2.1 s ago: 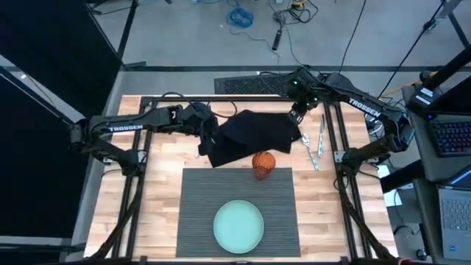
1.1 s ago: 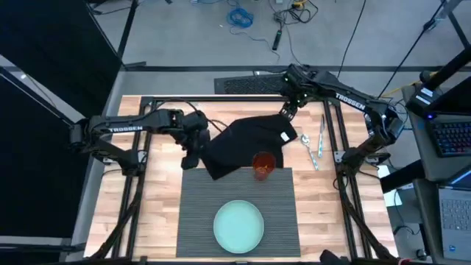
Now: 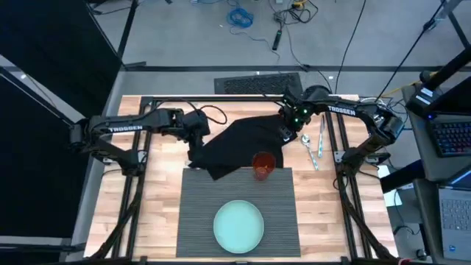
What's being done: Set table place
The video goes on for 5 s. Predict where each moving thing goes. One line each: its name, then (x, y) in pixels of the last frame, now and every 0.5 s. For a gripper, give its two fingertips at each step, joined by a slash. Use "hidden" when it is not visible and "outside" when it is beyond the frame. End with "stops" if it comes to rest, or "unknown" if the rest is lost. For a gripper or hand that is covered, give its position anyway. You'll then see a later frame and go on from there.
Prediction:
left gripper: (199, 151)/(211, 146) (200, 149)/(212, 144) (200, 149)/(212, 144) (200, 149)/(212, 144) (200, 149)/(212, 144) (200, 149)/(212, 144) (200, 149)/(211, 144) (198, 152)/(209, 149) (203, 156)/(214, 155) stops
right gripper: (277, 131)/(286, 138) (274, 134)/(284, 141) (272, 134)/(282, 141) (271, 136)/(279, 141) (274, 135)/(277, 137) (280, 123)/(282, 126) (281, 119)/(283, 121) stops

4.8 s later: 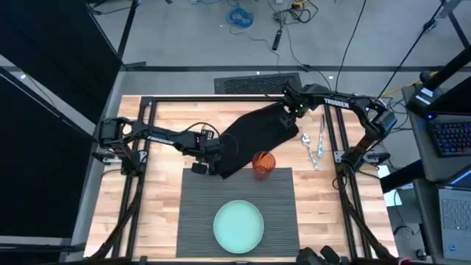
left gripper: (207, 155)/(211, 155) (208, 153)/(210, 153) (207, 149)/(209, 149) (204, 146)/(206, 146) (204, 146)/(206, 146) (205, 146)/(207, 146) (204, 142)/(206, 141) (203, 137)/(206, 135) (198, 128)/(200, 126) (190, 128)/(199, 121) (194, 132)/(204, 122)
right gripper: (282, 119)/(284, 121) (282, 119)/(284, 121) (282, 119)/(284, 121) (281, 118)/(284, 121) (275, 116)/(283, 122) (270, 125)/(280, 132) (272, 128)/(279, 133) (274, 130)/(279, 133) stops

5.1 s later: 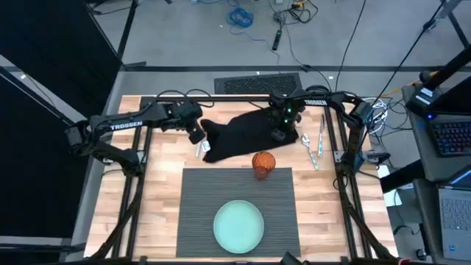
black cloth napkin: (249, 135) (255, 136) (261, 136) (261, 136) (261, 136) (261, 136) (261, 136) (261, 136) (261, 136) (263, 133) (267, 129)
left gripper: (195, 132)/(205, 123) (195, 132)/(206, 123) (196, 132)/(206, 123) (198, 133)/(208, 124) (208, 143)/(218, 134) (216, 150)/(226, 142) stops
right gripper: (276, 132)/(279, 134) (280, 133)/(283, 135) (281, 131)/(287, 134) (274, 119)/(284, 125) (273, 115)/(283, 122) (272, 112)/(281, 119) (280, 111)/(290, 117) (285, 112)/(295, 117) (288, 114)/(294, 117) (291, 112)/(294, 114) (293, 108)/(296, 110)

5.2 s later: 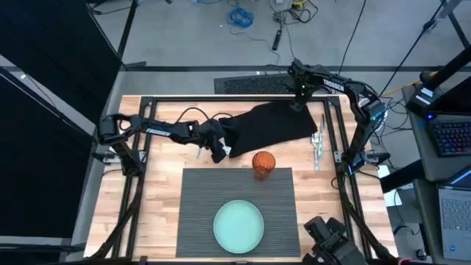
black cloth napkin: (268, 127) (268, 127) (268, 127) (267, 129) (266, 133) (266, 133) (266, 133) (265, 134) (261, 136) stops
left gripper: (216, 151)/(226, 143) (216, 151)/(226, 143) (221, 147)/(230, 138) (220, 147)/(229, 137) (220, 147)/(229, 137) (222, 148)/(231, 139) (225, 154)/(235, 146) (226, 157)/(233, 151) (220, 156)/(224, 154) (219, 152)/(224, 148) (219, 146)/(225, 140)
right gripper: (294, 106)/(297, 108) (287, 102)/(296, 108) (272, 113)/(283, 120) (265, 123)/(276, 130) (264, 130)/(271, 135) (265, 131)/(269, 133) (265, 130)/(269, 132) (265, 130)/(269, 132) (266, 129)/(272, 132) (269, 130)/(276, 134) (272, 132)/(280, 137)

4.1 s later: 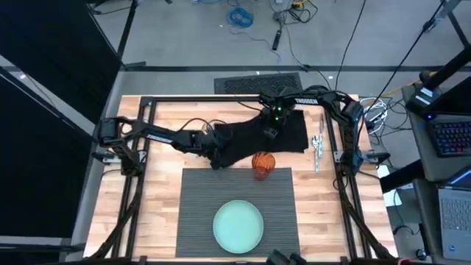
left gripper: (219, 156)/(222, 154) (219, 151)/(224, 146) (219, 145)/(225, 138) (219, 140)/(227, 131) (220, 135)/(227, 127) (221, 130)/(225, 125) (223, 125)/(227, 120) (224, 127)/(229, 122) (224, 130)/(229, 124) (222, 124)/(226, 119) (220, 122)/(224, 119)
right gripper: (266, 129)/(272, 132) (269, 130)/(276, 135) (272, 132)/(281, 137) (274, 134)/(283, 140) (271, 138)/(280, 143) (272, 141)/(278, 144) (277, 145)/(280, 147) (278, 146)/(281, 149) stops

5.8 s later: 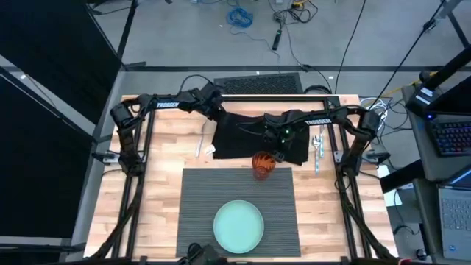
left gripper: (223, 116)/(225, 113) (224, 111)/(227, 109) (225, 114)/(229, 109) (223, 124)/(230, 116) (225, 134)/(234, 126) (228, 145)/(237, 137) (230, 154)/(239, 146) stops
right gripper: (274, 149)/(277, 151) (274, 149)/(277, 151) (274, 149)/(278, 151) (274, 149)/(279, 151) (274, 139)/(280, 143) (273, 130)/(281, 136) (273, 123)/(283, 130) (279, 123)/(288, 130) (284, 123)/(293, 131) (289, 124)/(297, 132) (293, 127)/(300, 135)

